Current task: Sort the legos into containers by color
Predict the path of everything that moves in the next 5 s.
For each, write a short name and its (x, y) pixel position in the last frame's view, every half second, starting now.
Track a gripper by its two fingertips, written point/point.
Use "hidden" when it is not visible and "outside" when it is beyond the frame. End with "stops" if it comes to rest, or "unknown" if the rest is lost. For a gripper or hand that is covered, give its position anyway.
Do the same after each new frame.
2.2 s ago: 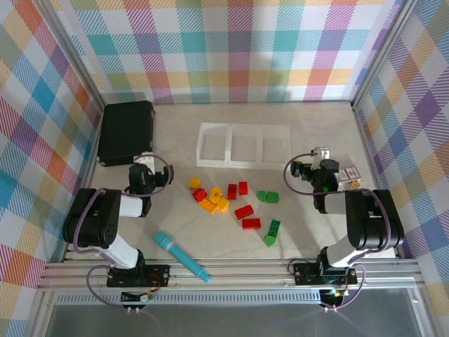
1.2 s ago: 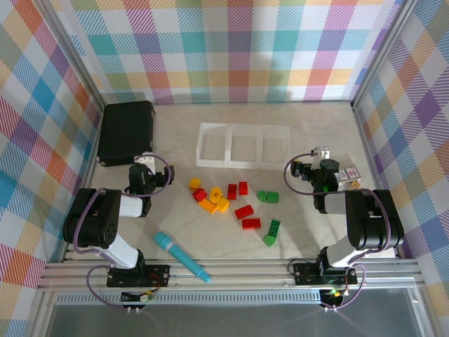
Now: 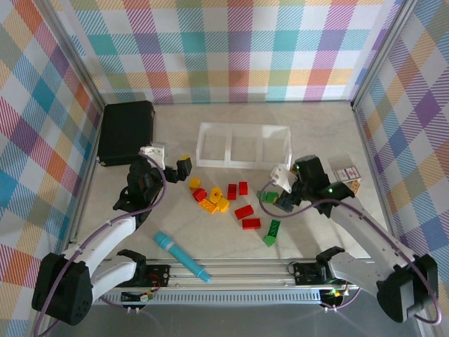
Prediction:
green square lego: (272, 197) (272, 197) (272, 197) (272, 197) (272, 197) (272, 197) (272, 197) (271, 176) hidden (274, 149) (273, 154)
robot's left gripper: (163, 152)/(187, 156) (161, 153)/(185, 157) (165, 155)/(188, 160) (165, 156)/(188, 160) (166, 157)/(188, 161) (166, 158)/(188, 162) (165, 160)/(188, 163) (163, 159)/(185, 161) (160, 160)/(181, 158) (163, 161)/(184, 158) (166, 159)/(186, 156)
robot's right gripper: (277, 198)/(289, 174) (275, 210)/(283, 186) (271, 208)/(276, 184) (269, 204)/(274, 183) (269, 203)/(272, 184) (270, 206)/(272, 191) (271, 199)/(272, 192) (269, 178)/(272, 172) (275, 134)/(282, 132) (271, 147)/(277, 146) (269, 154)/(275, 154)

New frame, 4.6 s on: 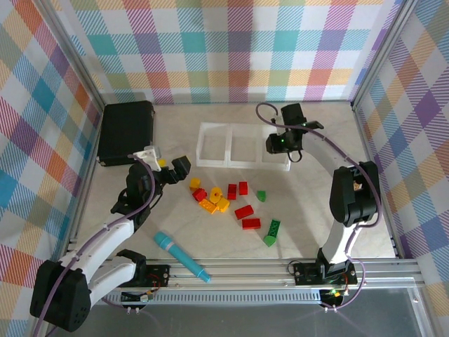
green rounded lego: (261, 196) (261, 196) (261, 196) (261, 196) (261, 196) (261, 196) (262, 196) (263, 191) (273, 151) (276, 141) (272, 147)
robot's right gripper: (270, 148)/(276, 147) (269, 154)/(275, 154) (266, 154)/(277, 153) (268, 150)/(283, 151) (251, 181)/(270, 183) (254, 192)/(271, 193) (257, 195)/(268, 196) (261, 194)/(268, 194) (269, 148)/(276, 148) (272, 142)/(280, 142) (267, 138)/(281, 138)

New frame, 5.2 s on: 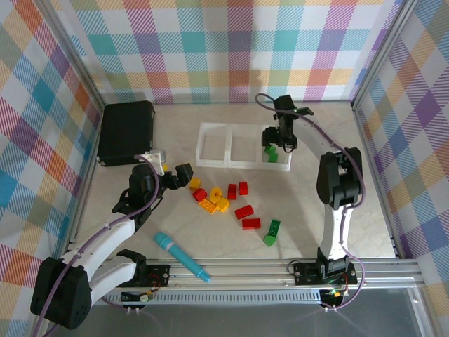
long dark green lego: (274, 228) (274, 228) (274, 228) (274, 228) (274, 228) (274, 218) (275, 202) (273, 166) (274, 141) stops
robot's left gripper: (168, 166)/(189, 165) (174, 169)/(195, 168) (178, 168)/(197, 168) (177, 167)/(197, 167) (177, 167)/(197, 167) (177, 168)/(197, 167) (178, 170)/(198, 170) (178, 166)/(198, 166) (170, 165)/(192, 165) stops
robot's right gripper: (267, 144)/(285, 145) (272, 173)/(291, 178) (265, 210)/(285, 216) (267, 216)/(285, 224) (268, 220)/(284, 227) (272, 222)/(283, 227) (271, 212)/(280, 215) (272, 156)/(279, 158) (270, 131)/(277, 132) (269, 135)/(279, 135) (269, 137)/(286, 137)

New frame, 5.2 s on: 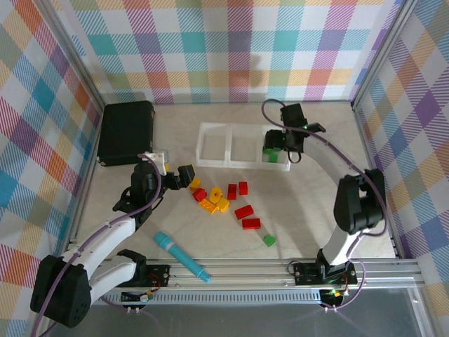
robot's right gripper: (270, 143)/(290, 145) (264, 191)/(287, 193) (259, 233)/(282, 229) (260, 241)/(281, 232) (259, 241)/(277, 233) (262, 243)/(278, 237) (265, 244)/(278, 239) (267, 244)/(276, 240) (262, 215)/(271, 213) (269, 233)/(285, 232) (262, 245)/(281, 242)

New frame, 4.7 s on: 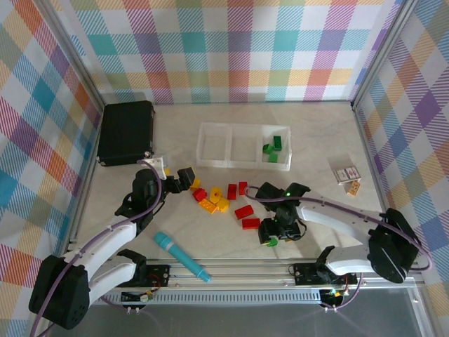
small green lego: (272, 241) (272, 241) (272, 241) (271, 234) (266, 200) (272, 159) (277, 141) hidden hidden hidden (278, 138)
robot's left gripper: (170, 170)/(190, 168) (169, 169)/(190, 167) (169, 170)/(190, 168) (169, 170)/(190, 168) (169, 170)/(190, 168) (165, 170)/(186, 169) (164, 172)/(186, 171) (171, 170)/(192, 170) (187, 174)/(208, 177) (178, 171)/(201, 173) (176, 172)/(199, 174)
robot's right gripper: (266, 242)/(285, 240) (263, 246)/(280, 243) (267, 246)/(279, 244) (268, 245)/(276, 243) (259, 194)/(267, 193) (268, 149)/(275, 148) (269, 137)/(280, 137) (266, 146)/(283, 146) (249, 171)/(274, 173) (242, 183)/(262, 184) (239, 183)/(254, 183)

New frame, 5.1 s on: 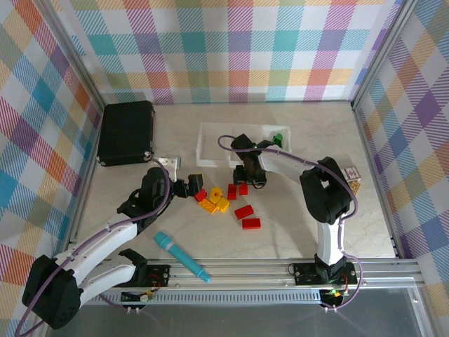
red lego brick: (243, 188) (243, 188) (245, 188) (247, 189) (243, 170) (246, 147) (248, 143) (243, 151) stops
robot's left gripper: (176, 172)/(199, 175) (175, 173)/(199, 176) (175, 173)/(198, 176) (175, 173)/(198, 176) (175, 173)/(198, 176) (174, 176)/(197, 179) (171, 179)/(194, 181) (170, 178)/(194, 179) (173, 176)/(197, 177) (177, 174)/(200, 176) (162, 178)/(186, 177)
robot's right gripper: (239, 184)/(253, 184) (239, 185)/(251, 184) (240, 185)/(252, 184) (244, 186)/(252, 185) (242, 172)/(249, 171) (242, 132)/(249, 131) (243, 136)/(251, 135) (239, 139)/(253, 137) (241, 169)/(259, 168) (244, 209)/(261, 203) (258, 231)/(263, 210)

